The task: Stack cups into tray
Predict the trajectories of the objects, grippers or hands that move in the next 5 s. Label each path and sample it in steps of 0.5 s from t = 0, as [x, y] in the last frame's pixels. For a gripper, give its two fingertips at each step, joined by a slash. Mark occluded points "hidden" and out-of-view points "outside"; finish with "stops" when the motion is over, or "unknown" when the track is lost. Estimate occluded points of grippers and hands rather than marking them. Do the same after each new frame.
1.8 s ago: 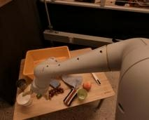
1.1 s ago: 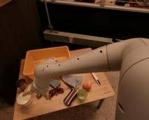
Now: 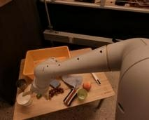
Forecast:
metal cup: [22, 85] [22, 85] [22, 85] [22, 85] [22, 85] [22, 85] [22, 85] [22, 85] [22, 85] [23, 84] [25, 81]
robot's right gripper: [24, 96]/[46, 98] [24, 92]/[45, 95] [24, 78]/[44, 80] [22, 73]/[41, 74] [23, 75]/[41, 75] [21, 77]/[38, 77] [18, 81]/[36, 80] [19, 82]/[36, 81] [23, 83]/[34, 82] [26, 83]/[28, 83] [25, 80]/[27, 80]

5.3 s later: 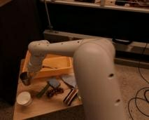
metal cup: [25, 79] [39, 82] [56, 84] [56, 85] [56, 85] [63, 79] [72, 77] [79, 82] [84, 89] [85, 91] [83, 91]
robot's right gripper: [30, 77]/[31, 77] [44, 81]/[45, 81] [60, 85]/[62, 86] [61, 86]/[63, 86] [61, 86]/[63, 86] [67, 80]/[68, 81] [79, 75]/[80, 76] [85, 82]/[86, 83] [89, 90]/[90, 90] [90, 92]/[91, 92] [88, 91]/[89, 92]

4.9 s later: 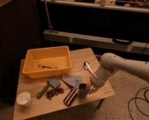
robot's right gripper: [88, 91]/[88, 92] [89, 91]/[90, 92] [84, 87]/[91, 92] [81, 84]/[95, 95] [81, 85]/[95, 96] [80, 85]/[95, 96] [80, 85]/[95, 97] [83, 87]/[97, 98] [78, 87]/[93, 96] [73, 88]/[89, 95] [76, 89]/[91, 96]

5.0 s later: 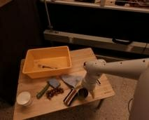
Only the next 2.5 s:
robot's right gripper: [76, 89]/[91, 96] [74, 90]/[90, 96] [73, 90]/[89, 96] [74, 91]/[90, 97] [77, 92]/[88, 96] [81, 94]/[83, 95]

